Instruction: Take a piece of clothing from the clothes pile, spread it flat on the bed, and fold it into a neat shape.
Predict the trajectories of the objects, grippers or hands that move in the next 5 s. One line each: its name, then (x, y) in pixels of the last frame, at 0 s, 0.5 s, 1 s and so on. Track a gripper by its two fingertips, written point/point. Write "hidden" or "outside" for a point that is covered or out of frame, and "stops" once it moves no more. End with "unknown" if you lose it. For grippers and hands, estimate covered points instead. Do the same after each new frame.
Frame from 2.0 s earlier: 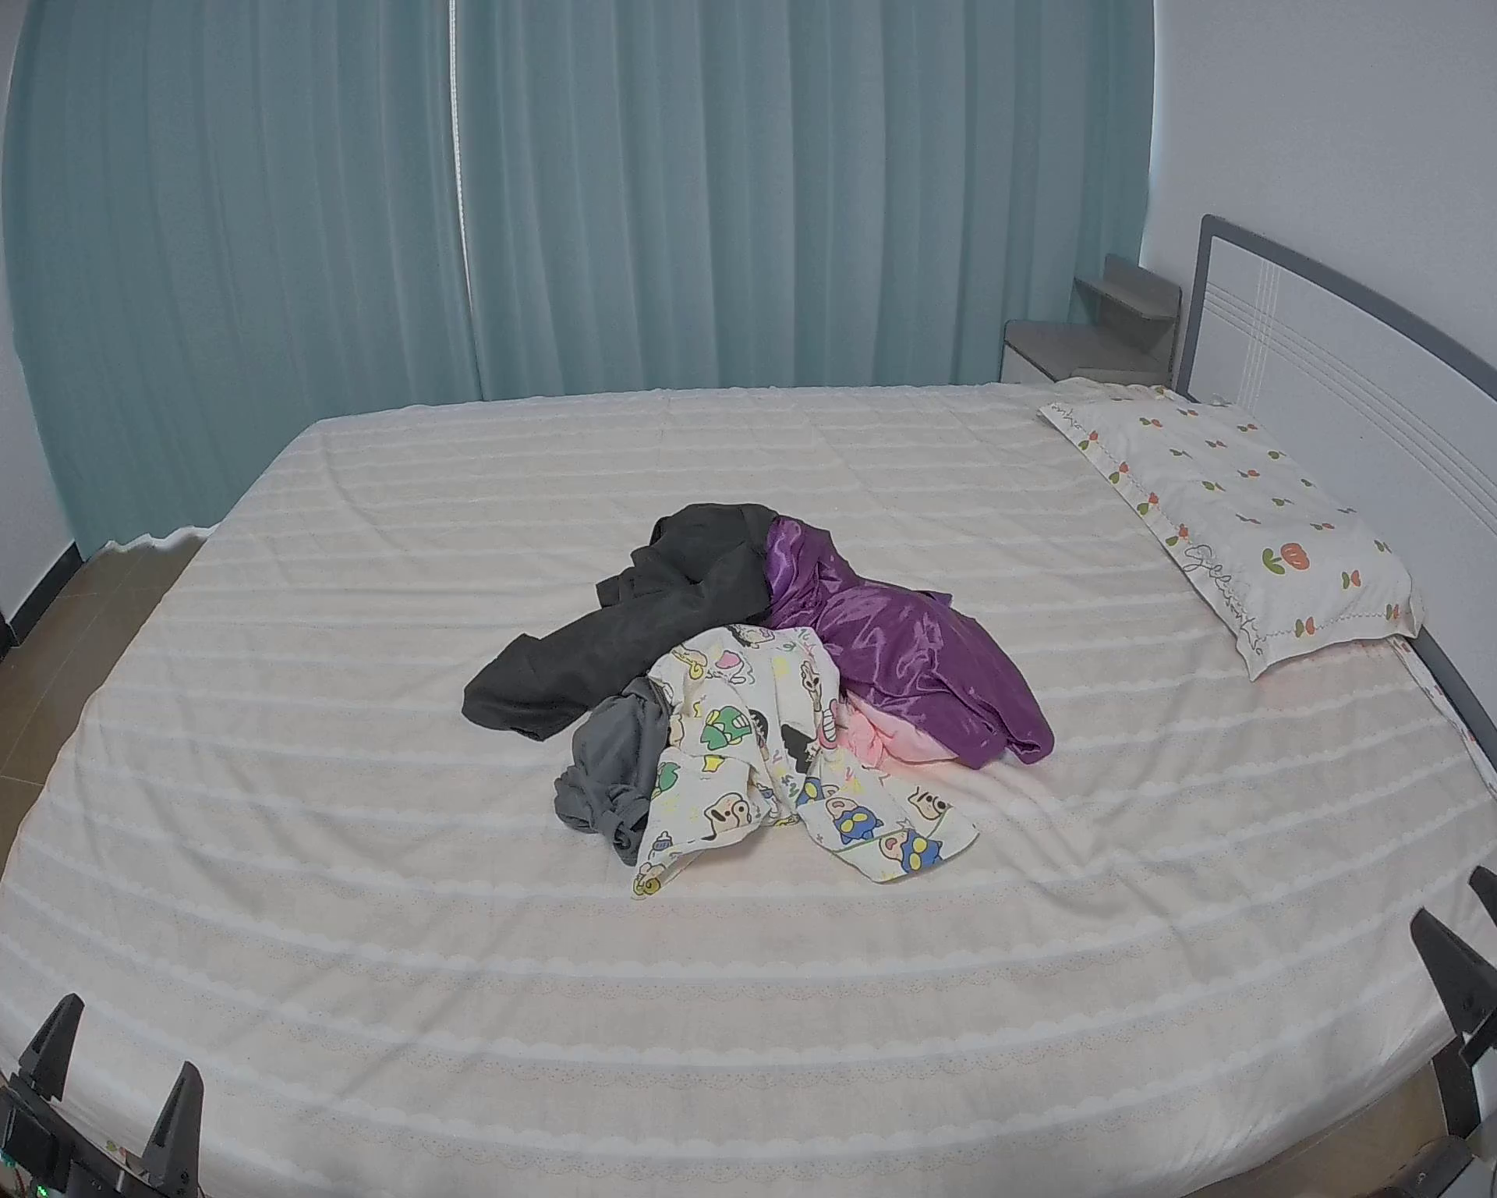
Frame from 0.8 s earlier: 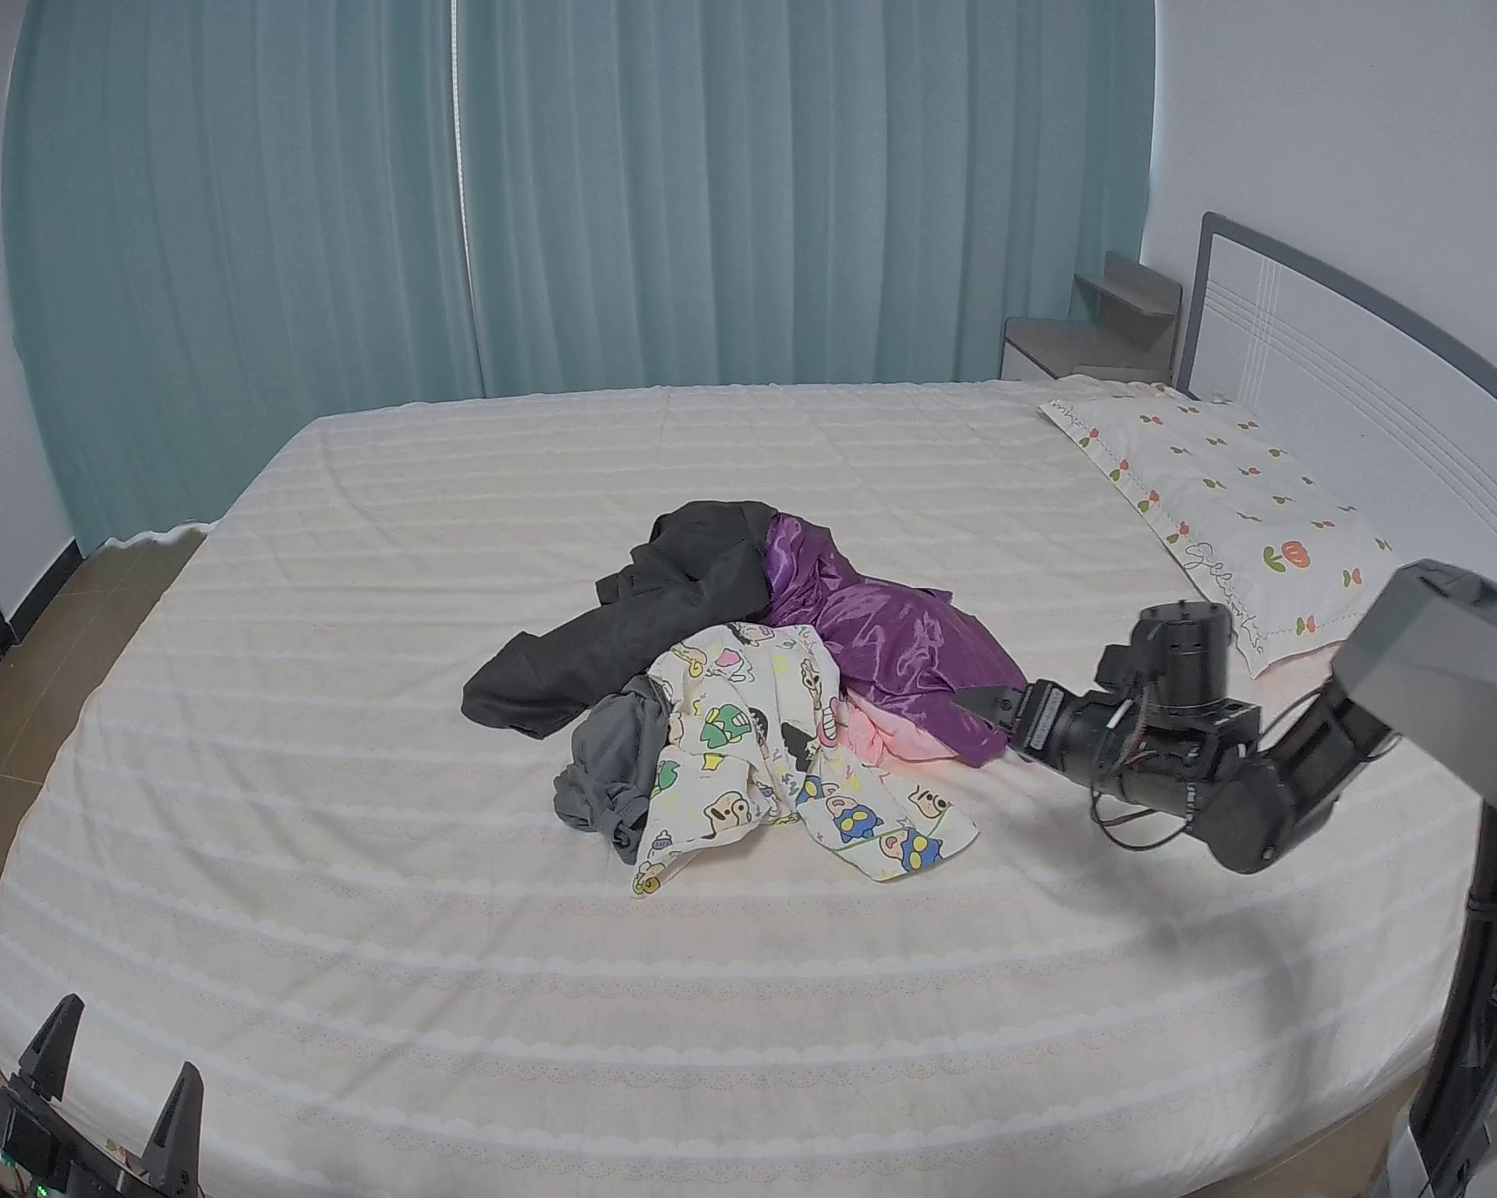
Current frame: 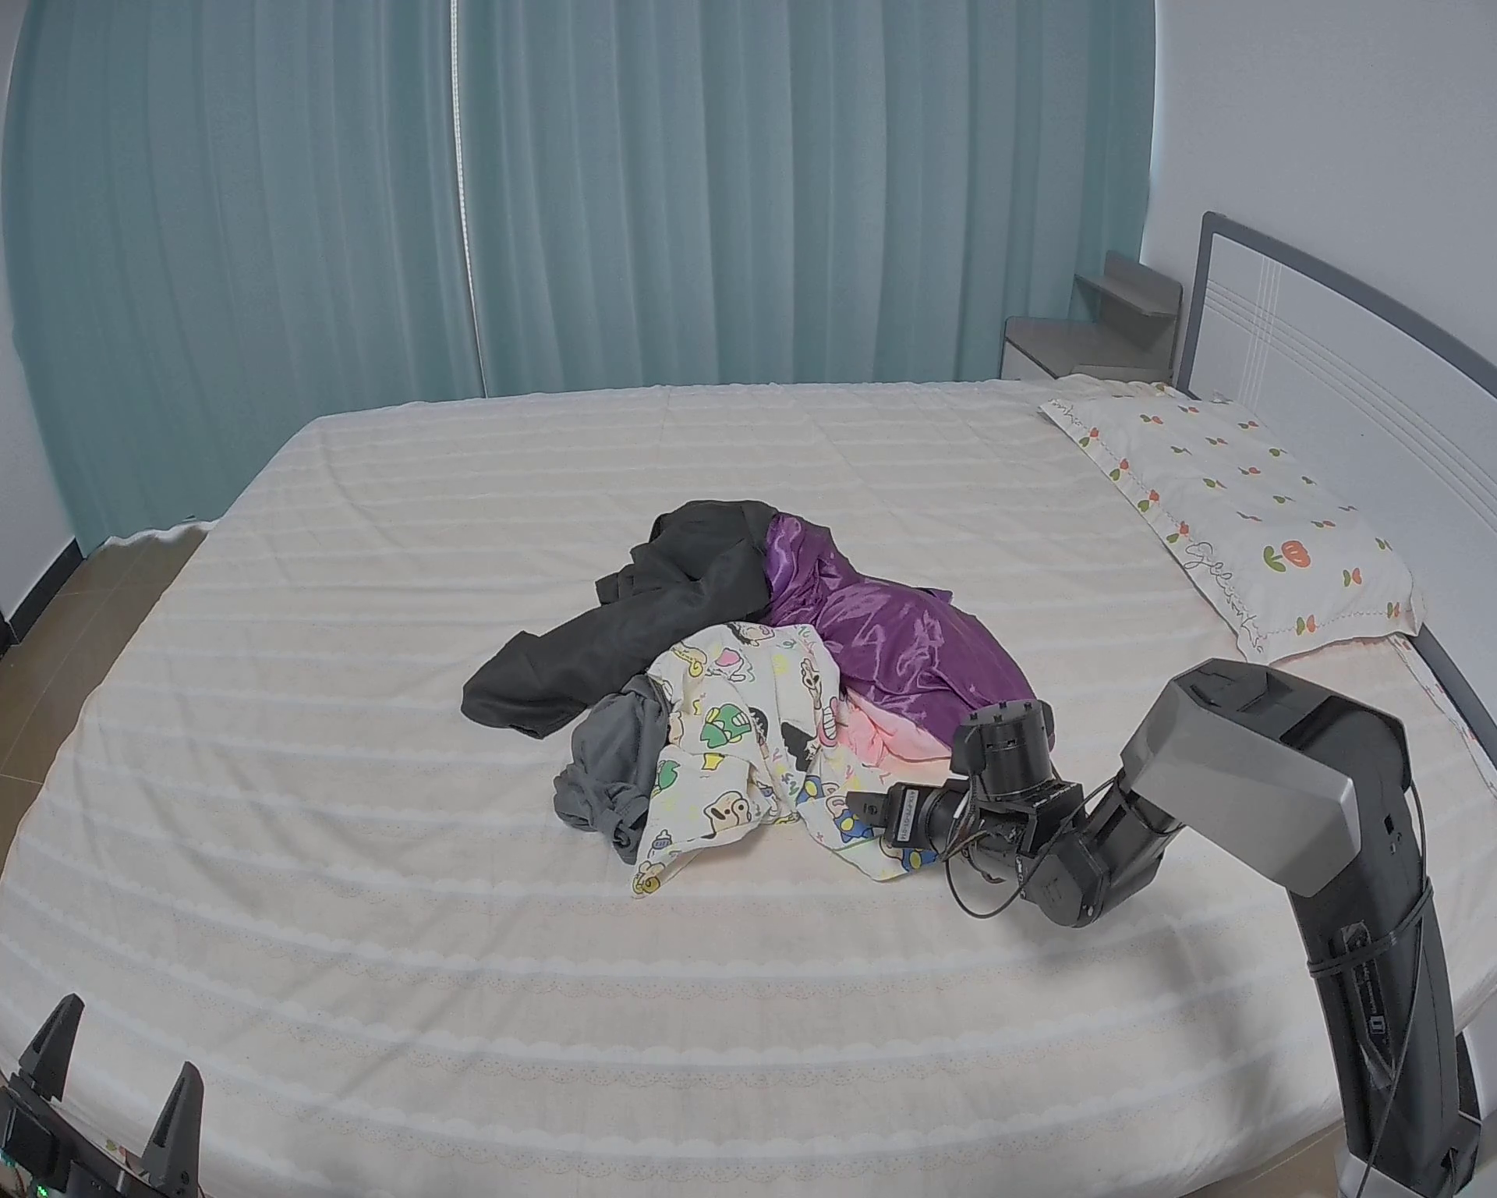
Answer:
white cartoon-print pajama shirt: (774, 753) (774, 752) (775, 752) (778, 755) (791, 771) (805, 782) (862, 796) (875, 776) (877, 764) (873, 742) (868, 726)
robot's left gripper: (80, 1000)/(189, 1065) (80, 1000)/(189, 1065) (80, 1000)/(189, 1065) (80, 1000)/(189, 1065) (80, 1000)/(189, 1065) (80, 1000)/(189, 1065) (62, 971)/(162, 1043) (187, 881)/(283, 996) (449, 827)/(557, 916) (657, 889)/(765, 951) (674, 883)/(787, 913)
robot's right gripper: (855, 798)/(944, 806) (849, 834)/(935, 825) (891, 821)/(898, 820) (925, 836)/(931, 835) (943, 872)/(949, 870) (969, 821)/(974, 820) (991, 642)/(994, 640) (978, 576)/(981, 575) (958, 551)/(961, 551) (925, 481)/(929, 482) (917, 472)/(920, 473)

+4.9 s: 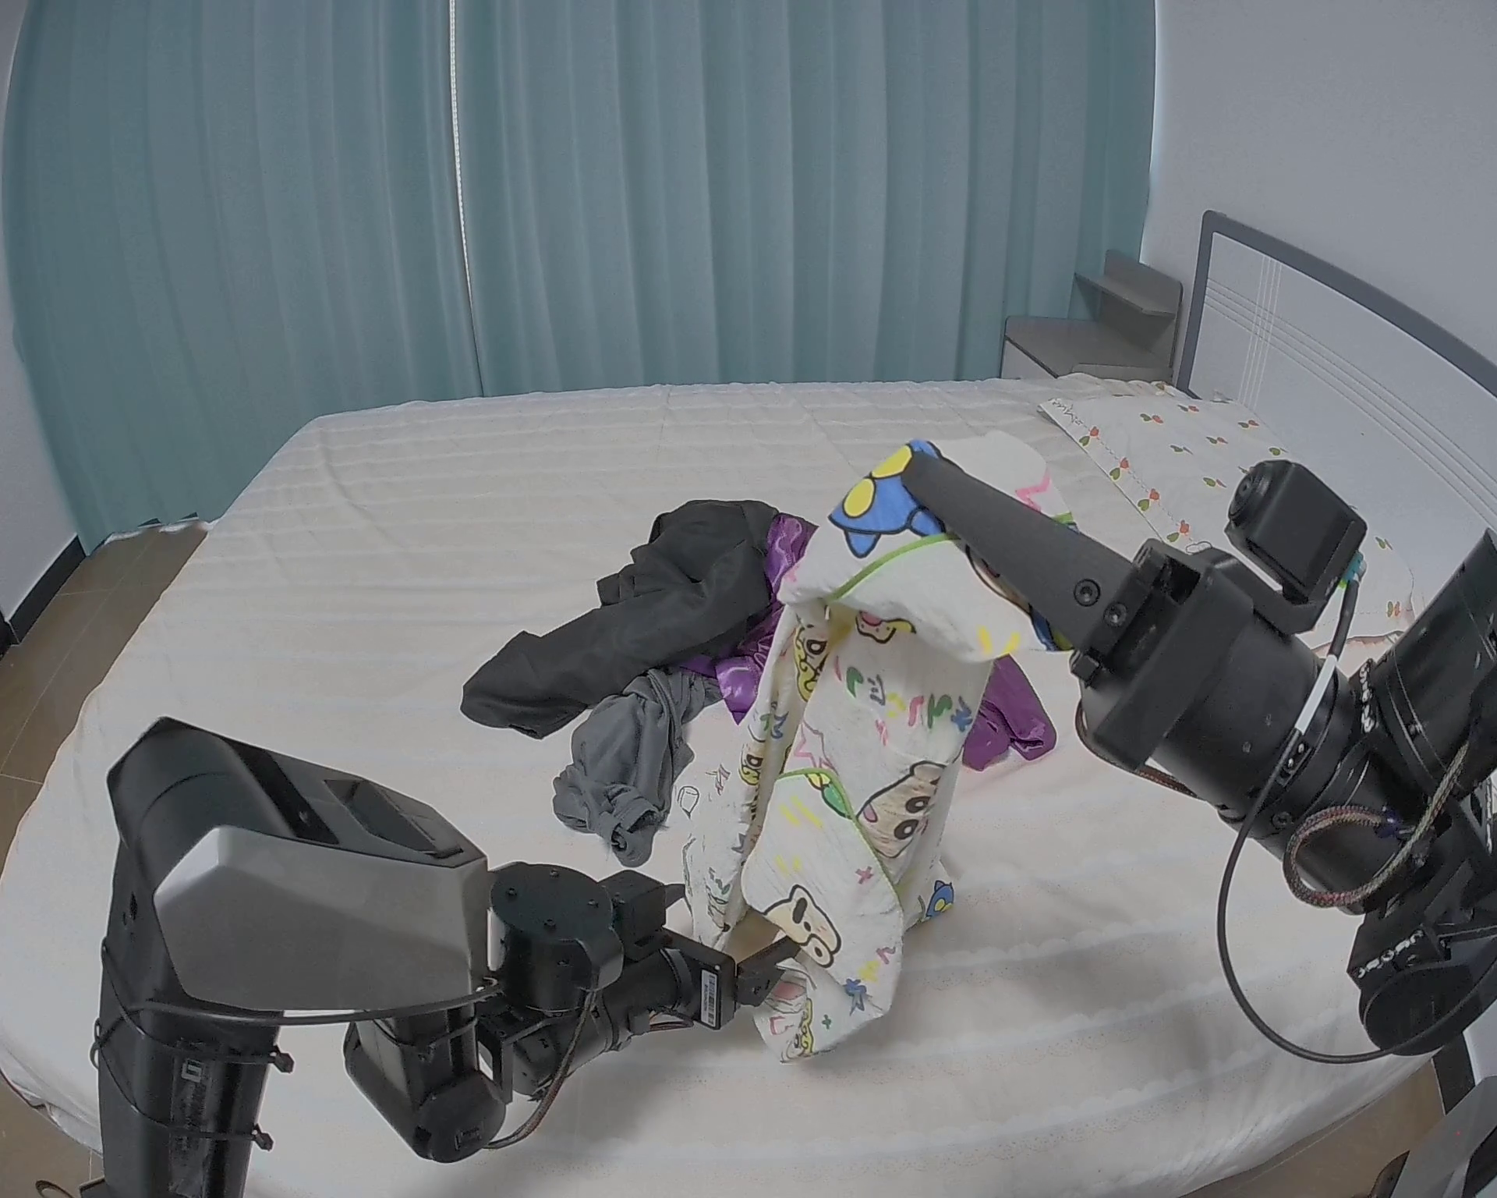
white cartoon-print pajama shirt: (868, 725) (870, 728) (870, 742) (875, 728) (884, 726) (898, 741) (922, 779) (833, 615) (826, 653) (835, 690) (832, 713)
robot's left gripper: (678, 888)/(790, 927) (650, 915)/(763, 945) (663, 869)/(780, 891) (653, 857)/(766, 866) (651, 896)/(753, 907) (657, 883)/(663, 884) (544, 728)/(549, 727) (397, 460)/(403, 458) (373, 482)/(378, 479) (390, 541)/(395, 538) (411, 559)/(416, 556)
robot's right gripper: (918, 468)/(921, 469) (932, 470)/(936, 471) (931, 491)/(935, 491) (939, 466)/(942, 467) (947, 456)/(950, 458) (998, 467)/(1001, 468) (1100, 478)/(1104, 479) (1150, 284)/(1154, 288) (1149, 338)/(1153, 342) (1094, 400)/(1099, 404) (1089, 454)/(1093, 458)

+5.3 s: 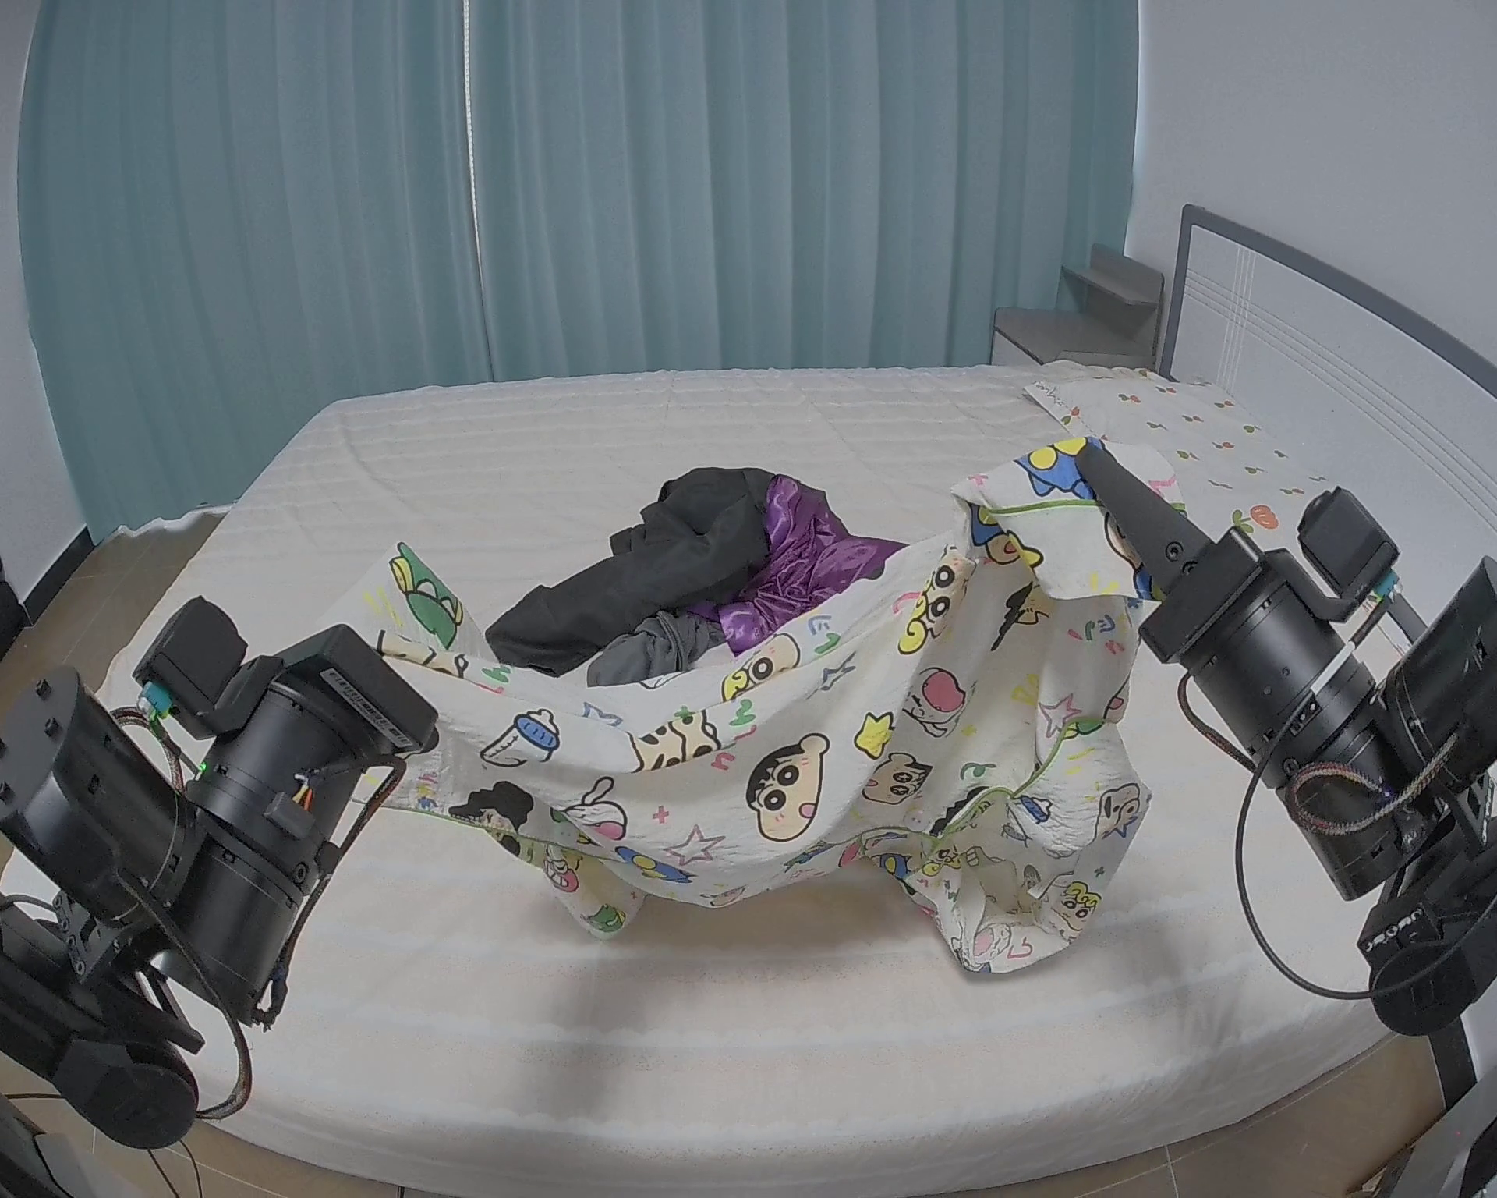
white cartoon-print pajama shirt: (828, 725) (824, 710) (817, 719) (808, 746) (804, 765) (802, 779) (802, 777) (806, 775) (811, 768) (807, 751) (807, 751)
robot's left gripper: (400, 570)/(406, 567) (381, 560)/(386, 557) (366, 555)/(371, 552) (376, 567)/(381, 565) (381, 569)/(386, 566) (383, 576)/(388, 574) (387, 570)/(391, 567) (391, 568)/(396, 565) (388, 566)/(392, 563) (371, 551)/(375, 548) (360, 547)/(365, 544)
robot's right gripper: (1088, 457)/(1093, 461) (1090, 460)/(1094, 464) (1083, 472)/(1088, 475) stops

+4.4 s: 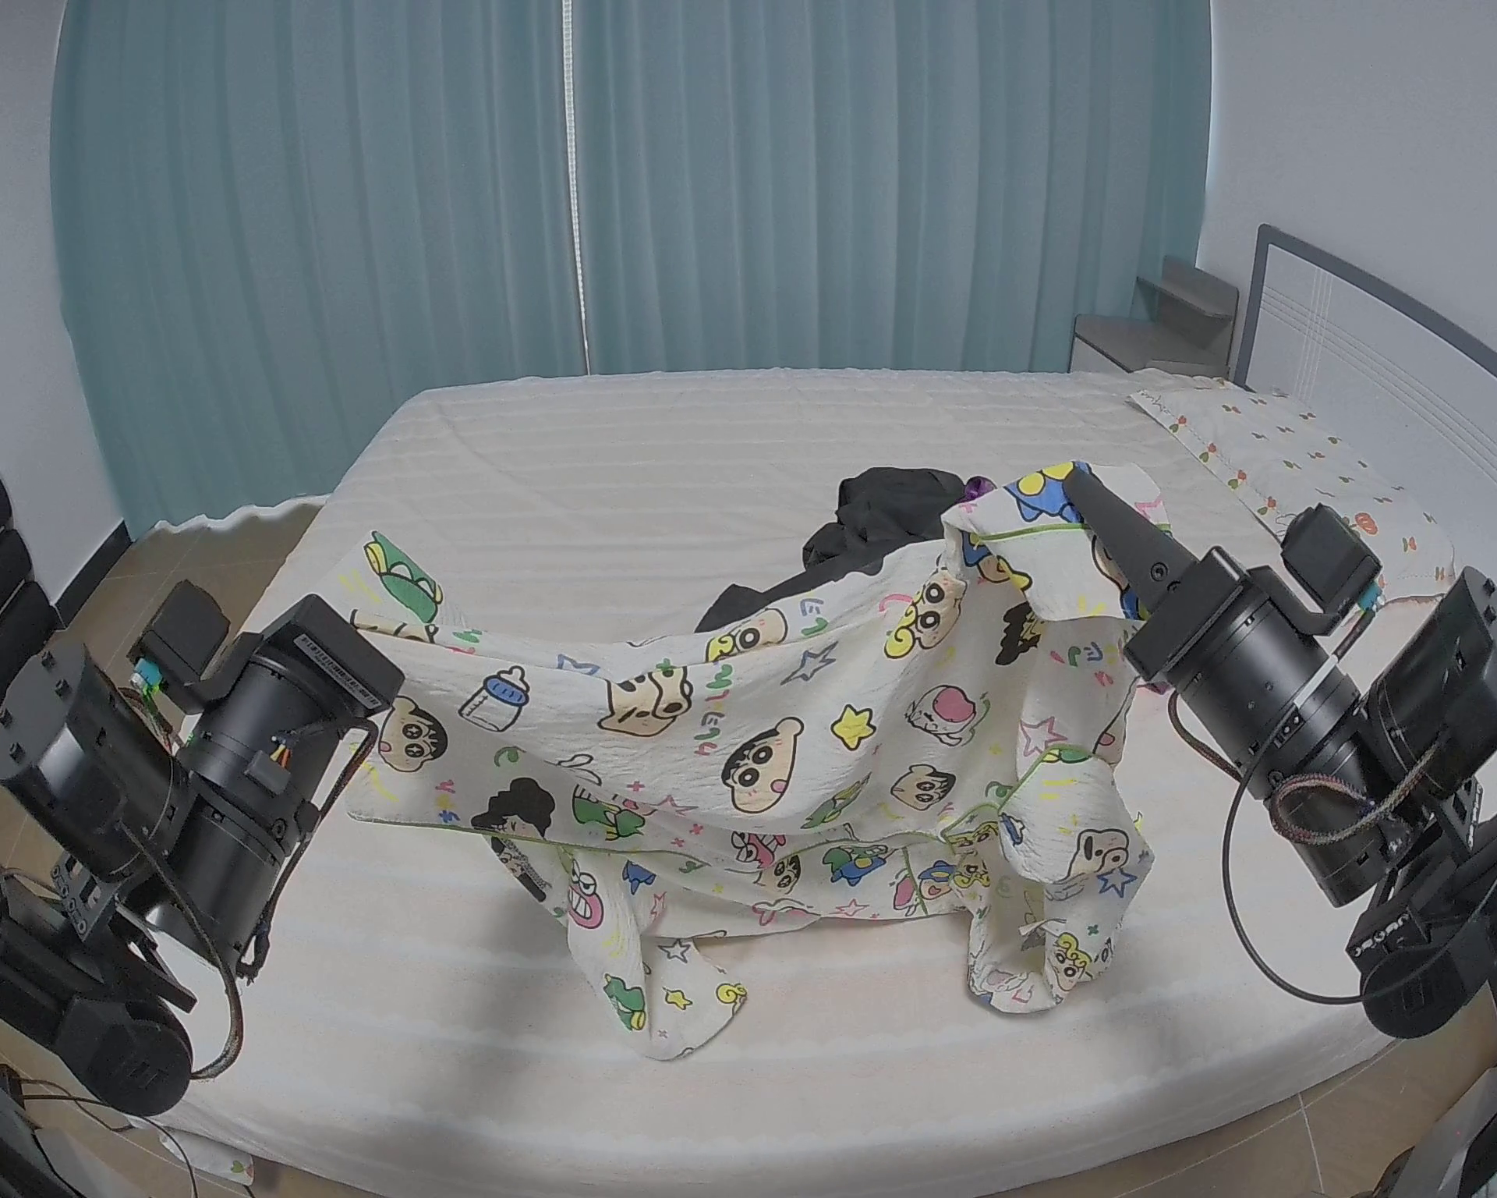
white cartoon-print pajama shirt: (807, 751) (807, 751) (807, 751) (810, 734) (817, 715) (823, 714) (835, 765) (809, 775) (808, 808) (814, 847) (822, 885)
robot's left gripper: (373, 552)/(378, 549) (361, 546)/(365, 543) (362, 557)/(366, 553) (364, 558)/(368, 555) (313, 532)/(318, 529) (207, 504)/(211, 501) (159, 539)/(163, 538) (246, 616)/(250, 616) (367, 612)/(373, 611) (472, 609)/(477, 608) (518, 654)/(522, 653)
robot's right gripper: (1077, 480)/(1082, 483) (1080, 477)/(1084, 480) (1078, 481)/(1083, 484) (1086, 478)/(1091, 481) (1132, 404)/(1136, 406) (1332, 316)/(1329, 319) (1427, 311)/(1421, 314) (1278, 408)/(1279, 410) (1158, 483)/(1163, 485) (1073, 510)/(1079, 511) (1002, 580)/(1008, 582)

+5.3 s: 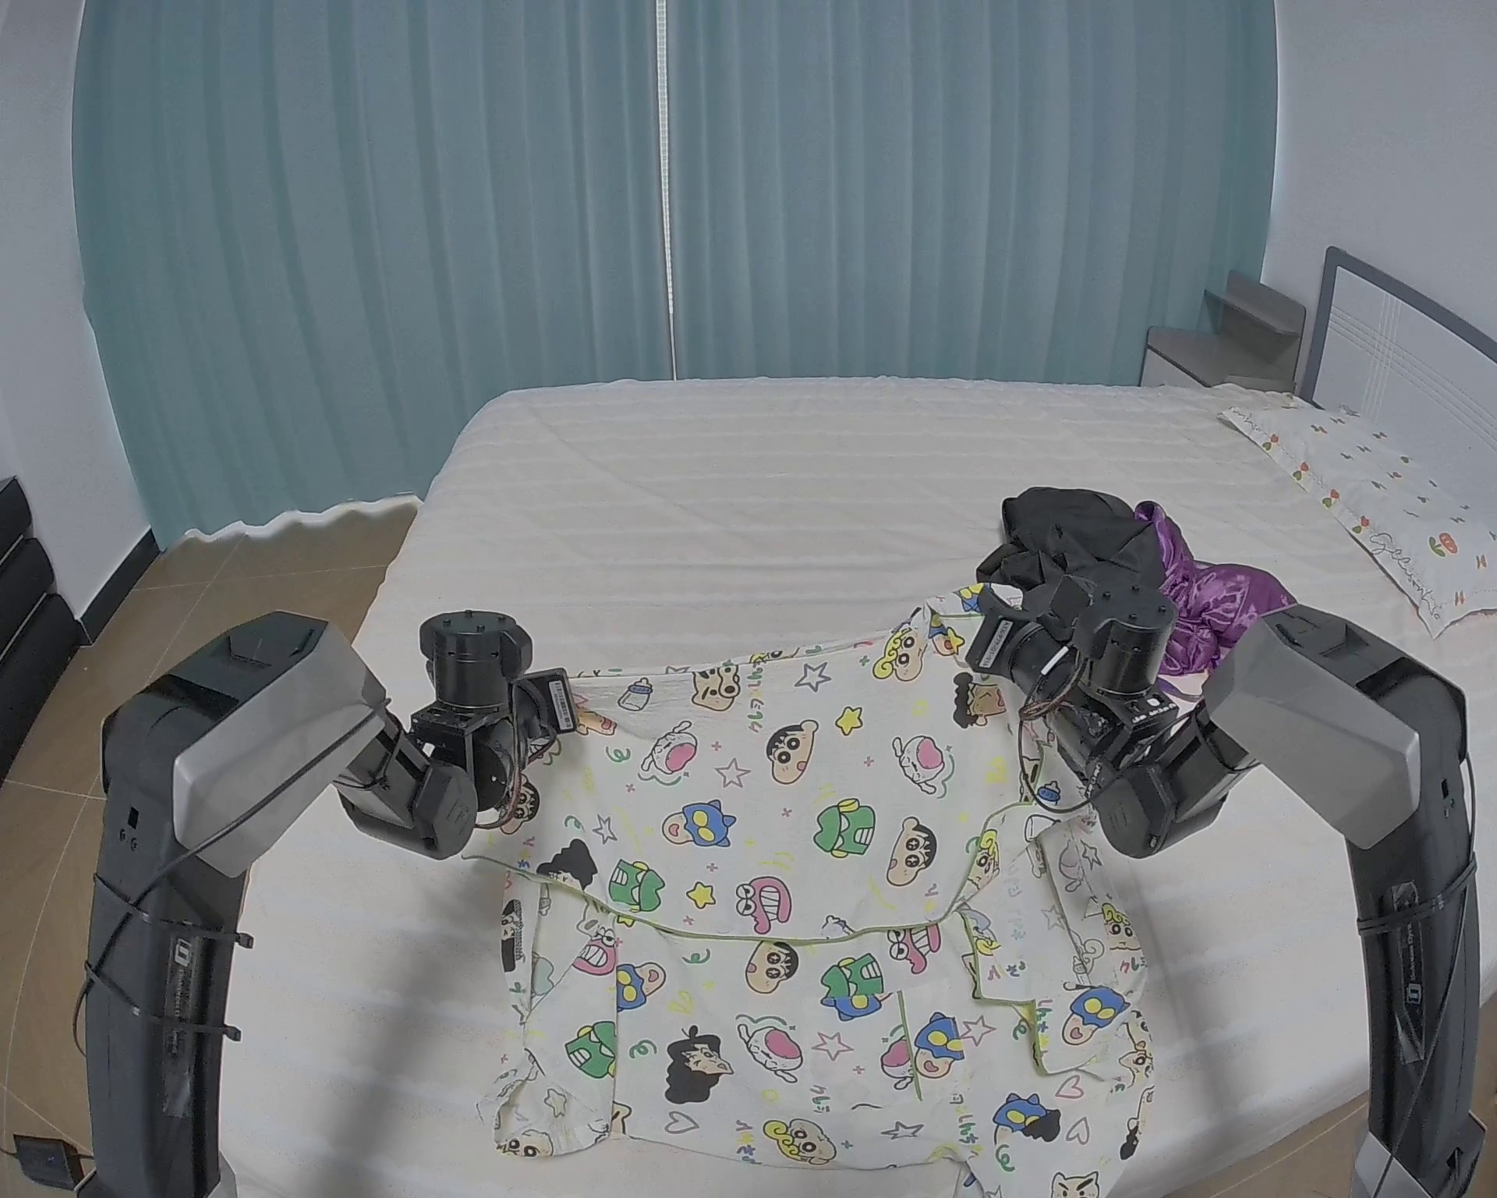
robot's left gripper: (525, 680)/(529, 679) (472, 698)/(556, 671) (396, 704)/(472, 666) (389, 729)/(459, 672) (411, 806)/(453, 705) (419, 796)/(456, 687) (422, 806)/(460, 700) (425, 812)/(463, 707) (429, 823)/(469, 720) (434, 829)/(473, 729) (431, 859)/(479, 768)
robot's right gripper: (990, 596)/(995, 597) (956, 588)/(1028, 626) (1032, 601)/(1088, 656) (1050, 693)/(1109, 740) (1045, 843)/(1102, 864) (1042, 888)/(1105, 895) (1051, 877)/(1100, 888) (1090, 874)/(1093, 874) (1153, 832)/(1155, 833) (1183, 806)/(1185, 807) (1174, 817)/(1177, 819)

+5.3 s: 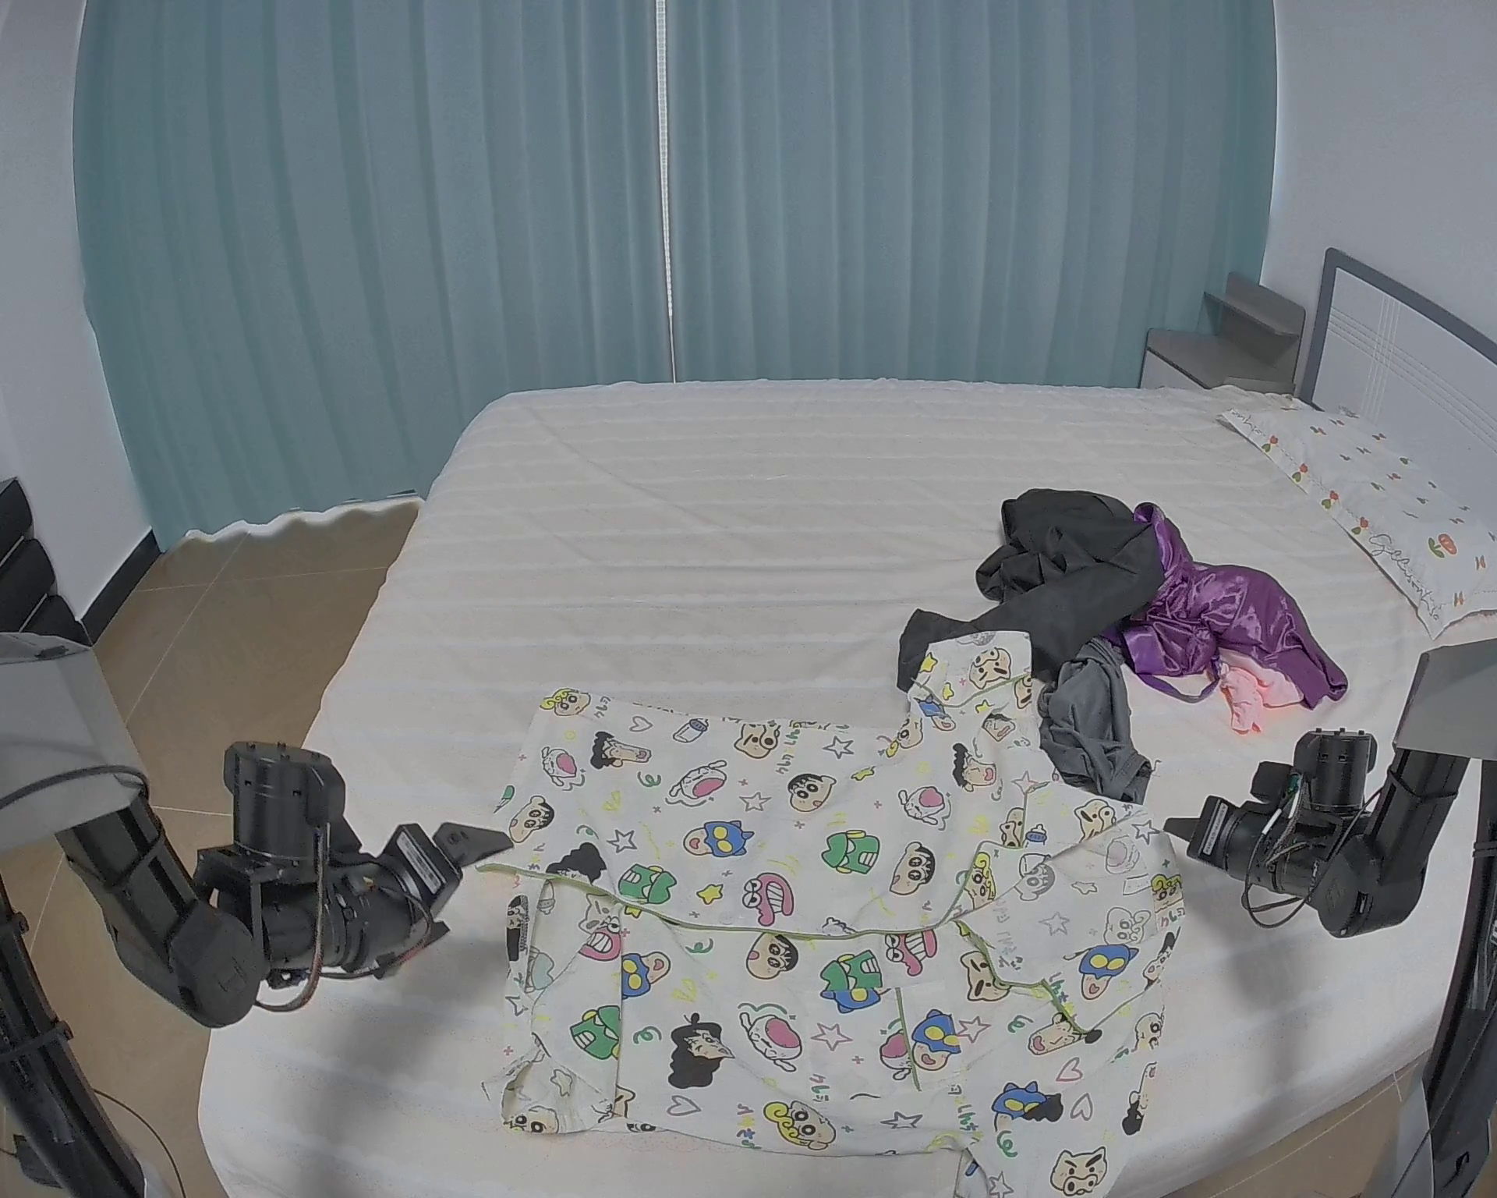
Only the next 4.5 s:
robot's left gripper: (457, 937)/(521, 859) (497, 966)/(576, 907) (485, 966)/(572, 923) (476, 970)/(561, 937) (486, 951)/(490, 950) (435, 910)/(438, 909) (457, 932)/(464, 930) (451, 984)/(544, 965) (416, 1001)/(515, 990) (344, 977)/(444, 978)

